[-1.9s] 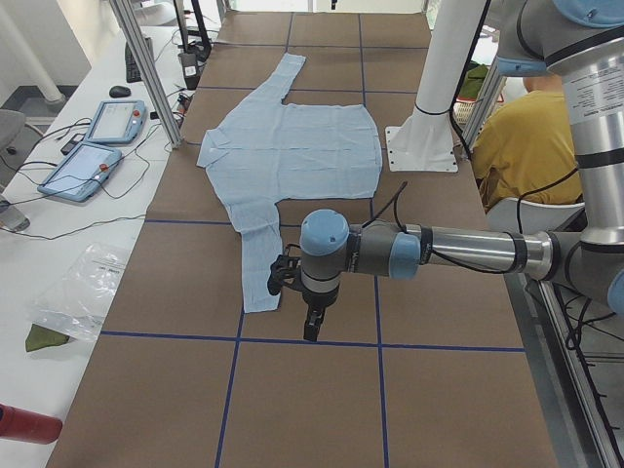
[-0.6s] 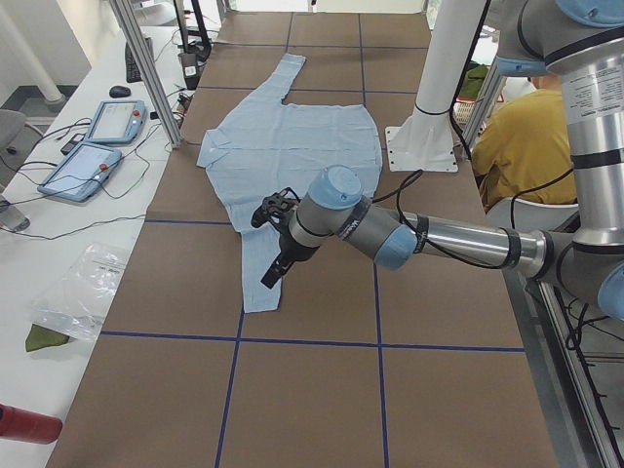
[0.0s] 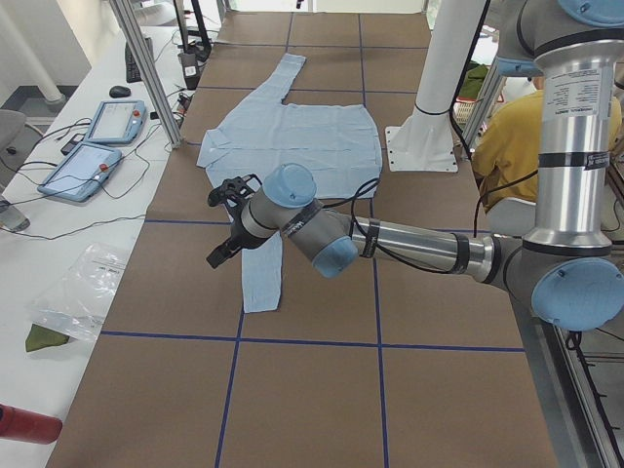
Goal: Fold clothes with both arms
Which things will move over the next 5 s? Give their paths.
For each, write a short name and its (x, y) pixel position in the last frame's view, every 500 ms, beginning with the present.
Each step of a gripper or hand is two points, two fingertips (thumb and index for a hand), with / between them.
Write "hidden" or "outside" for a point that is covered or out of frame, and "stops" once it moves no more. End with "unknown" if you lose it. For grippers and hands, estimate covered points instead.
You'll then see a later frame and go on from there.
robot's right gripper: (298, 9)/(295, 0) (283, 34)/(283, 27) (279, 51)/(279, 44) (282, 54)/(283, 48) (284, 57)/(285, 52) (287, 57)/(287, 53) (287, 55)/(287, 55) (281, 51)/(281, 51) (269, 43)/(269, 43) (257, 60)/(257, 60) (249, 76)/(249, 76)

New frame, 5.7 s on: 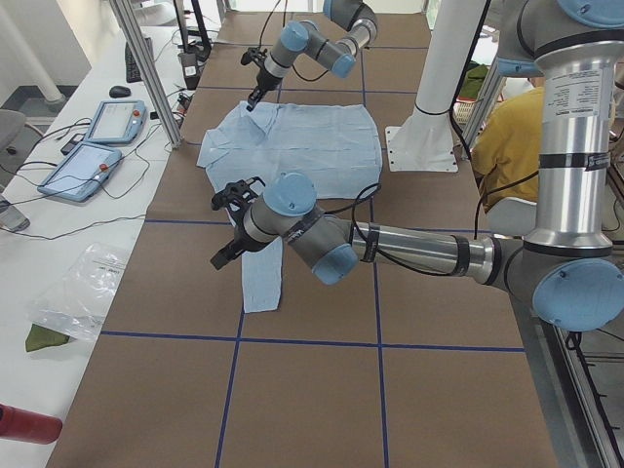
robot's left gripper: (219, 263)/(248, 243) (220, 264)/(248, 245) (220, 270)/(248, 250) (233, 296)/(255, 272) (252, 303)/(266, 279) (261, 306)/(270, 284) (266, 306)/(274, 286) (269, 309)/(277, 289) (271, 310)/(278, 292) (273, 302)/(274, 298) (277, 280)/(277, 280)
robot's right gripper: (249, 112)/(250, 111) (244, 125)/(252, 116) (237, 105)/(247, 93) (254, 61)/(258, 50) (273, 35)/(272, 25) (278, 29)/(276, 21) stops

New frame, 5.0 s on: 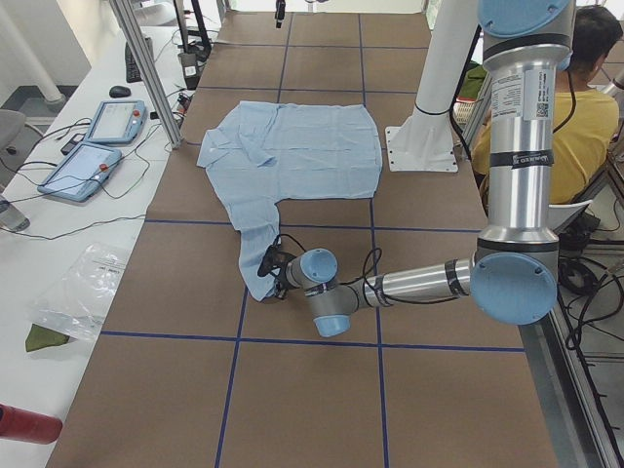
light blue long-sleeved shirt: (283, 164) (284, 159) (285, 156) (287, 154) stops
hand on the left: outside outside (506, 105)/(502, 99) (510, 104)/(503, 98) (514, 103)/(503, 97) (522, 106)/(515, 100) (527, 108)/(522, 103) (527, 110)/(522, 105) (527, 113)/(522, 107) (527, 117)/(520, 112) (526, 122)/(519, 117)
robot's left gripper: (277, 283)/(277, 283) (262, 224)/(262, 224) (246, 147)/(246, 147) (256, 103)/(256, 103) (268, 103)/(268, 103) (280, 104)/(282, 96) (285, 112)/(291, 94) (299, 131)/(307, 114) (322, 156)/(329, 137) (346, 186)/(348, 166) (358, 196)/(358, 182)
robot's right gripper: (278, 29)/(277, 20) (278, 29)/(277, 21) (278, 29)/(276, 21) (277, 29)/(276, 21) (277, 29)/(275, 21) (277, 29)/(276, 21) (279, 37)/(280, 29) (307, 65)/(310, 57) (341, 83)/(343, 74) (346, 86)/(348, 77) (346, 86)/(348, 77)

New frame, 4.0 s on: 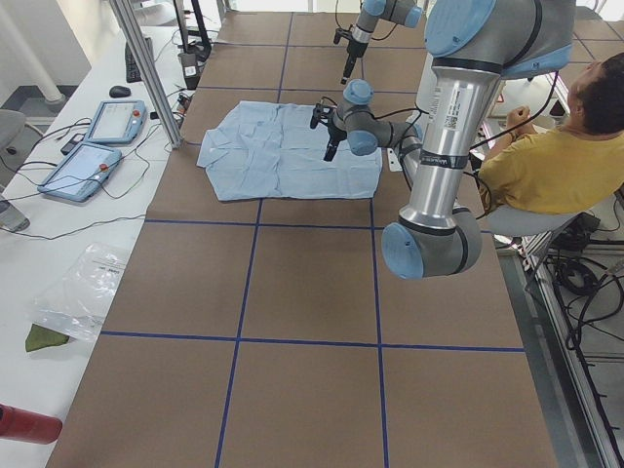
hand on the left: (527, 113)/(522, 107) (527, 117)/(520, 112) (526, 122)/(519, 117) (526, 124)/(519, 119) (526, 124)/(519, 120) (526, 125)/(519, 120) (526, 126)/(519, 121) (526, 128)/(519, 123) (526, 127)/(519, 122) stops
hand on the right: (527, 120)/(521, 115) (527, 125)/(521, 120) (527, 129)/(521, 124) (527, 132)/(521, 127) (527, 132)/(521, 127) stops
robot's left gripper: (323, 156)/(330, 137) (347, 186)/(348, 167) (358, 196)/(358, 182) (365, 199)/(365, 189) (369, 199)/(369, 191) (371, 196)/(371, 194) (371, 192)/(371, 192) (370, 186)/(370, 186) (367, 183)/(367, 183) stops
robot's right gripper: (341, 83)/(343, 74) (346, 86)/(348, 77) (346, 86)/(348, 77) (346, 86)/(348, 77) (346, 86)/(348, 77) (347, 87)/(348, 77) (347, 87)/(349, 78) (351, 90)/(352, 82) (356, 100)/(357, 93) (359, 103)/(360, 99) (359, 107)/(359, 104)

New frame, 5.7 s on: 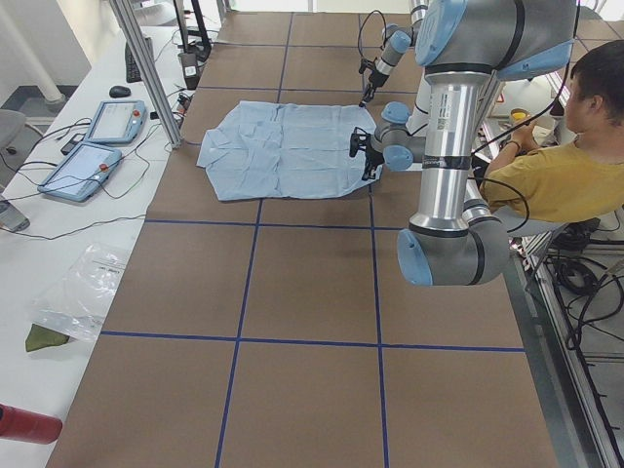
light blue long-sleeved shirt: (290, 151) (290, 145) (299, 145) (313, 148) (305, 149) (296, 149) (292, 150) stops
robot's left gripper: (364, 179)/(364, 179) (371, 163)/(371, 163) (398, 129)/(398, 129) (364, 137)/(364, 137) (316, 134)/(316, 134) (280, 141)/(280, 141) (263, 175)/(263, 175) (261, 179)/(261, 179) (261, 179)/(261, 179) (262, 177)/(266, 168) (289, 186)/(297, 168)
robot's right gripper: (360, 106)/(360, 106) (369, 91)/(369, 91) (386, 61)/(386, 61) (368, 64)/(368, 64) (326, 64)/(326, 64) (293, 70)/(293, 70) (282, 88)/(282, 88) (278, 87)/(278, 87) (275, 91)/(275, 91) (272, 93)/(276, 87) (273, 89)/(279, 80)

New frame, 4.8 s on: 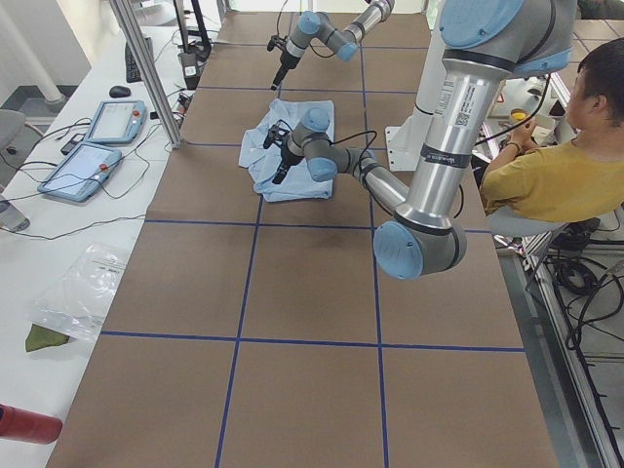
light blue long-sleeved shirt: (291, 152) (291, 152) (291, 152) (291, 152) (284, 155) (270, 165) (255, 174) (245, 181) stops
hand on the left: (534, 121)/(527, 117) (531, 124)/(523, 119) (532, 124)/(523, 119) (532, 124)/(524, 119) (532, 124)/(524, 120) (530, 123)/(521, 119) (528, 121)/(519, 118) (528, 120)/(519, 118) (530, 121)/(523, 119) (534, 128)/(526, 125) (537, 136)/(529, 132)
hand on the right: (529, 137)/(525, 133) (553, 121)/(545, 115) (566, 124)/(561, 118) (571, 127)/(568, 120) (566, 127)/(562, 121) (553, 128)/(548, 125) (540, 128)/(533, 129) (532, 129)/(524, 132) (534, 130)/(527, 132) outside outside
robot's left gripper: (275, 182)/(284, 165) (311, 192)/(317, 174) (320, 196)/(325, 180) (323, 188)/(324, 186) (307, 193)/(307, 193) (237, 202)/(237, 202) (181, 187)/(181, 187) (175, 187)/(182, 179) (186, 195)/(200, 178) stops
robot's right gripper: (273, 90)/(279, 80) (273, 89)/(279, 79) (273, 88)/(279, 79) (273, 88)/(279, 79) (273, 88)/(279, 79) (276, 88)/(281, 79) (280, 86)/(285, 79) (279, 94)/(287, 87) (260, 118)/(274, 111) (253, 137)/(267, 131) (261, 145)/(271, 141)

